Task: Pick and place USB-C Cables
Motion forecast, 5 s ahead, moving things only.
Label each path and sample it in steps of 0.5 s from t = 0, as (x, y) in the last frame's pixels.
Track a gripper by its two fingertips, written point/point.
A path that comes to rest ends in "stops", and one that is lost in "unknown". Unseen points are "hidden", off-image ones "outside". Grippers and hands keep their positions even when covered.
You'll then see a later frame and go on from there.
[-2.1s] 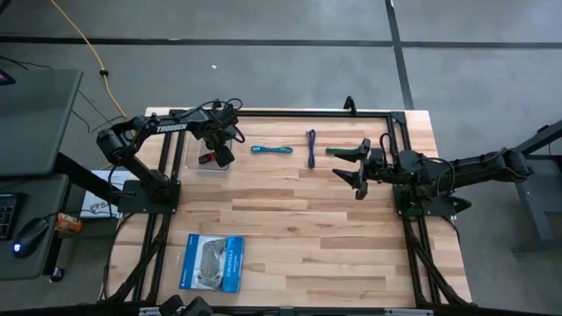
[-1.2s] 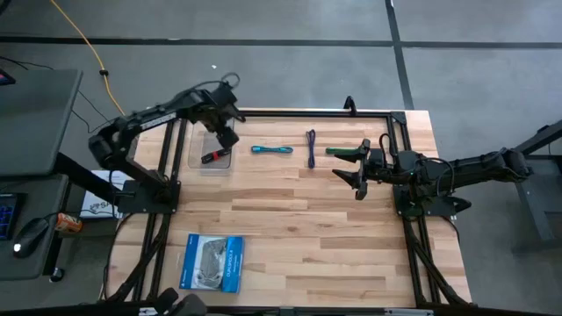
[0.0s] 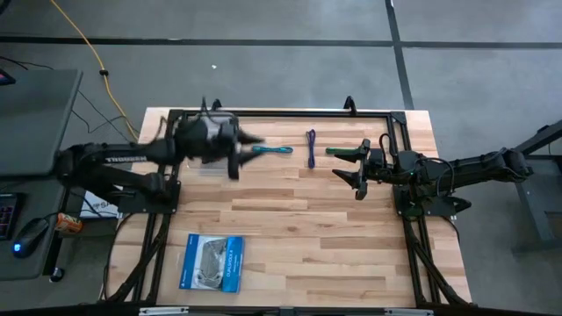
robot's left gripper: (265, 142)/(265, 152) (264, 174)/(264, 186) (264, 174)/(264, 185) (264, 174)/(264, 185) (264, 179)/(264, 179) stops
robot's right gripper: (332, 170)/(334, 156) (333, 169)/(334, 155) (333, 169)/(335, 155) (332, 177)/(333, 162) (332, 176)/(333, 161) (332, 176)/(333, 161) (338, 147)/(344, 136) (342, 111)/(355, 104) (341, 115)/(354, 106) (351, 128)/(363, 121) (346, 151)/(355, 142)

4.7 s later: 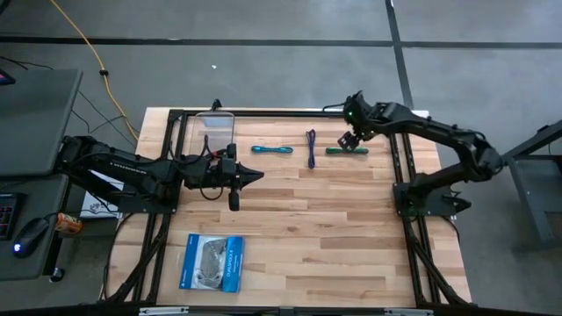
green coiled cable: (347, 151) (347, 151) (347, 151) (347, 151) (347, 151) (347, 151) (347, 152) (344, 147) (342, 143) (350, 138) (340, 152)
robot's right gripper: (349, 140)/(359, 132) (343, 152)/(350, 143) (342, 156)/(348, 146) (339, 160)/(346, 151) (340, 158)/(346, 151) (343, 154)/(345, 152) (344, 153)/(345, 152) (344, 152)/(344, 152) (337, 144)/(337, 144) (349, 138)/(349, 137) (340, 151)/(340, 151)

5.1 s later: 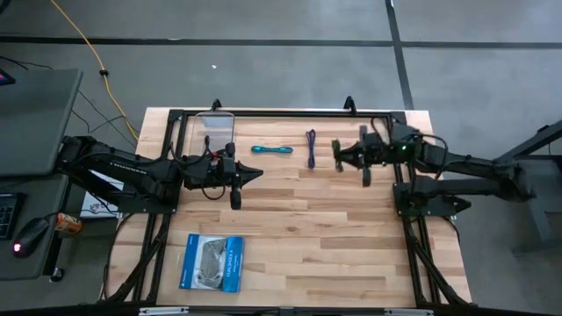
green coiled cable: (337, 155) (330, 173) (332, 165) (327, 168) (298, 175) (293, 179) (289, 183) stops
robot's left gripper: (263, 173)/(263, 173) (263, 173)/(263, 173) (264, 173)/(264, 173) (267, 171)/(267, 171) (282, 173)/(282, 173) (283, 178)/(283, 186) (284, 174)/(284, 189) (294, 175)/(295, 190) (294, 182)/(294, 183) stops
robot's right gripper: (335, 156)/(335, 156) (327, 174)/(327, 174) (329, 166)/(329, 165) (324, 168)/(324, 168) (295, 177)/(295, 176) (287, 181)/(287, 181) (287, 184)/(287, 184) (284, 189)/(284, 188) (284, 189)/(284, 188) (284, 187)/(284, 184) (285, 191)/(284, 181)

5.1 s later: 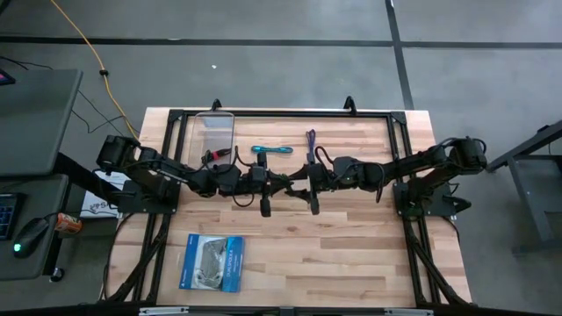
green coiled cable: (286, 185) (280, 183) (258, 185) (245, 186) (245, 187) (240, 167) (222, 136) (205, 129) (209, 140) (212, 149) (214, 150)
robot's left gripper: (294, 182)/(294, 182) (287, 180)/(287, 180) (261, 182)/(261, 182) (252, 185)/(252, 185) (252, 185)/(252, 185) (252, 178)/(252, 178) (226, 123)/(226, 123) (213, 112)/(213, 112) (216, 125)/(216, 125) (221, 138)/(221, 138) (222, 144)/(222, 144)
robot's right gripper: (285, 192)/(284, 180) (292, 191)/(291, 178) (318, 187)/(317, 173) stops

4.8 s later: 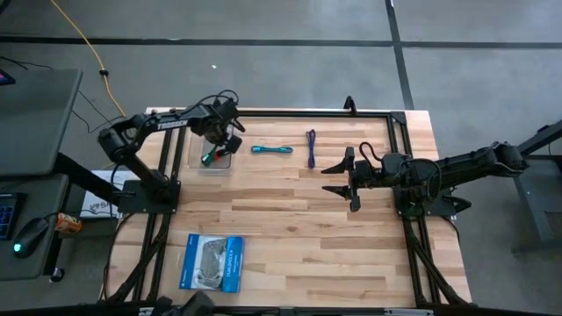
green coiled cable: (213, 150) (215, 150) (216, 149) (218, 148) (221, 148) (224, 148) (227, 147) stops
robot's left gripper: (220, 142)/(220, 142) (224, 142)/(224, 142) (222, 142)/(224, 143) (221, 141)/(225, 143) (222, 139)/(227, 142) (226, 141)/(231, 144) (227, 140)/(232, 142) (227, 138)/(232, 140) (226, 121)/(231, 123) (243, 105)/(248, 109) (273, 147)/(274, 153)

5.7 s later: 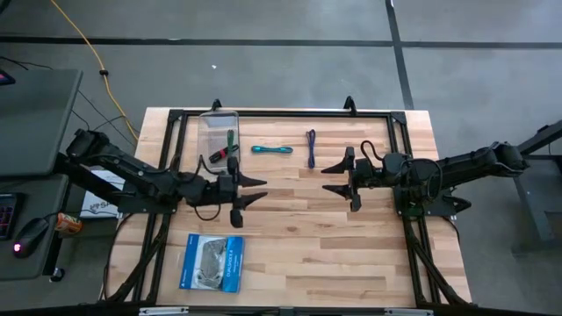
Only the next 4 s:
robot's right gripper: (322, 186)/(321, 173) (322, 186)/(321, 173) (316, 158)/(323, 149) (311, 146)/(321, 141) (308, 148)/(318, 144) (306, 150)/(315, 147) (306, 151)/(315, 148) (310, 150)/(311, 150) (312, 151)/(312, 151)

